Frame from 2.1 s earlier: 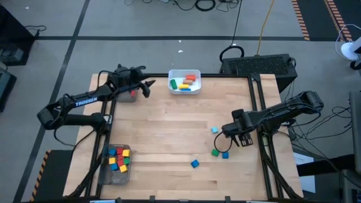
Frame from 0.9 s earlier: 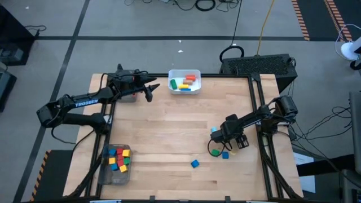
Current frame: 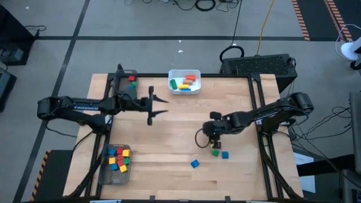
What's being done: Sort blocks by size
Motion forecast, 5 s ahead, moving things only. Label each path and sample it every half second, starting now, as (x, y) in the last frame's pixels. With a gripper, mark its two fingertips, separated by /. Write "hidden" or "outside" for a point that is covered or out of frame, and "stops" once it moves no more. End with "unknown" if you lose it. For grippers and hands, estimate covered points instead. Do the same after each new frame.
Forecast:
light blue rounded block: hidden (194, 129) (188, 124) (182, 120) (180, 121) (179, 121) (179, 118) (177, 109) (173, 98) hidden hidden
robot's left gripper: (169, 102)/(168, 110) (172, 123)/(169, 130) (179, 123)/(178, 129) (180, 118)/(178, 129) (182, 117)/(180, 128) (182, 119)/(180, 127) (181, 120)/(180, 126) (181, 111)/(181, 117) (170, 89)/(172, 96) (152, 79)/(156, 84) (135, 80)/(140, 83)
robot's right gripper: (208, 136)/(208, 132) (193, 132)/(193, 127) (182, 126)/(183, 122) (180, 124)/(181, 120) (178, 125)/(178, 121) (177, 124)/(178, 121) (177, 124)/(178, 120) (178, 121)/(179, 114) (195, 109)/(198, 103) (203, 119)/(206, 114) (201, 121)/(205, 116)

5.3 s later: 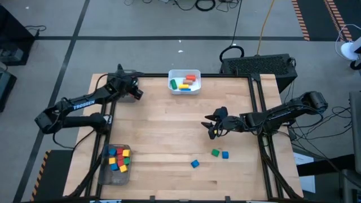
light blue cube: hidden hidden hidden hidden hidden hidden (200, 127) (195, 125) (192, 123) stops
robot's left gripper: (133, 82)/(138, 86) (130, 81)/(137, 85) (138, 84)/(143, 89) (148, 87)/(152, 93) (160, 92)/(163, 100) (162, 93)/(164, 101) (164, 94)/(166, 103) (170, 106)/(170, 115) (177, 116)/(176, 125) (186, 120)/(185, 128) (192, 122)/(190, 128)
robot's right gripper: (201, 123)/(205, 117) (201, 125)/(204, 120) (208, 133)/(210, 127) (215, 133)/(216, 126) (213, 134)/(213, 128) (212, 133)/(212, 129) (198, 129)/(198, 125) (193, 127)/(194, 123) (190, 125)/(191, 121) stops

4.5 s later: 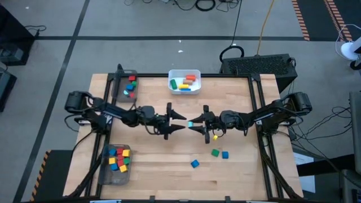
light blue cube: (191, 124) (191, 124) (191, 124) (191, 123) (186, 111) (171, 96) (149, 82) hidden hidden hidden hidden
robot's left gripper: (186, 120)/(185, 128) (192, 122)/(190, 128) (195, 124)/(193, 128) (196, 122)/(195, 124) (191, 109)/(190, 112) (174, 94)/(175, 97) (150, 80)/(152, 82) (131, 77)/(134, 79) (126, 77)/(129, 79) (127, 78)/(133, 82) (145, 90)/(148, 95)
robot's right gripper: (188, 127)/(189, 122) (188, 127)/(189, 122) (188, 126)/(189, 122) (188, 126)/(188, 121) (194, 121)/(195, 115) (203, 123)/(205, 117) (203, 133)/(206, 128) (201, 134)/(204, 130) (200, 135)/(203, 130) (198, 139)/(200, 134) (198, 155)/(198, 148)

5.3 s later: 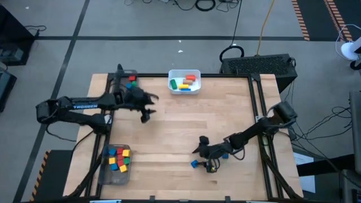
dark blue cube: (195, 164) (195, 165) (191, 165) (185, 160) (180, 153) (178, 149) (176, 147) (175, 148) (175, 142) (166, 122) (147, 99)
robot's left gripper: (154, 103)/(156, 110) (161, 123)/(162, 131) (168, 139)/(166, 148) (174, 150)/(171, 158) (179, 152)/(176, 159) (181, 147)/(178, 154) (181, 145)/(179, 151) (181, 148)/(179, 151) (181, 142)/(180, 145) (171, 118)/(171, 122) (151, 96)/(153, 99)
robot's right gripper: (195, 164)/(193, 154) (197, 171)/(195, 162) (194, 167)/(194, 163) (186, 164)/(185, 160) (181, 156)/(181, 152) (179, 151)/(178, 148) (177, 148)/(176, 144) (176, 150)/(175, 146) (176, 149)/(176, 141) (186, 140)/(189, 133) (188, 149)/(191, 142)

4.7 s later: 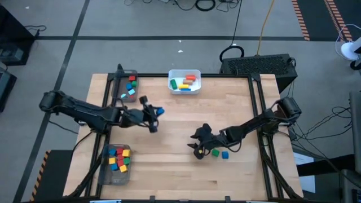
dark blue cube: (160, 111) (143, 95) hidden hidden hidden hidden hidden (126, 95) stops
green cube: (215, 152) hidden hidden hidden (215, 152) (214, 152) (213, 151) (213, 151) (212, 151) (212, 152) (204, 151)
robot's left gripper: (164, 109)/(165, 112) (139, 90)/(142, 92) (127, 83)/(130, 85) (124, 82)/(131, 85) (142, 87)/(146, 92) (154, 94)/(157, 100) (159, 105)/(160, 113) (162, 110)/(162, 118) (169, 119)/(168, 127) (173, 121)/(172, 129) (174, 124)/(172, 132)
robot's right gripper: (187, 144)/(190, 137) (190, 151)/(192, 144) (191, 151)/(194, 144) (192, 152)/(195, 145) (209, 155)/(212, 149) (213, 160)/(216, 152) (212, 156)/(215, 149) (212, 154)/(215, 148) (212, 154)/(216, 147) (211, 154)/(215, 148) (205, 153)/(208, 149)

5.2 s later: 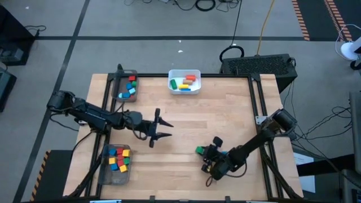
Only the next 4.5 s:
green cube: (200, 150) (188, 147) (182, 140) (176, 136) (173, 135) (173, 134) (173, 132) (171, 123) (161, 100) (147, 86)
robot's left gripper: (174, 127)/(172, 135) (173, 130)/(171, 138) (174, 128)/(172, 136) (172, 133)/(170, 139) (175, 134)/(173, 139) (177, 133)/(176, 138) (177, 133)/(176, 135) (175, 122)/(175, 125) (163, 98)/(164, 101) (147, 82)/(150, 84)
robot's right gripper: (200, 152)/(201, 148) (189, 149)/(190, 146) (183, 142)/(184, 138) (175, 137)/(175, 133) (173, 139)/(173, 135) (173, 135)/(173, 131) (173, 136)/(173, 132) (175, 131)/(176, 124) (189, 124)/(192, 117) (190, 125)/(194, 119)

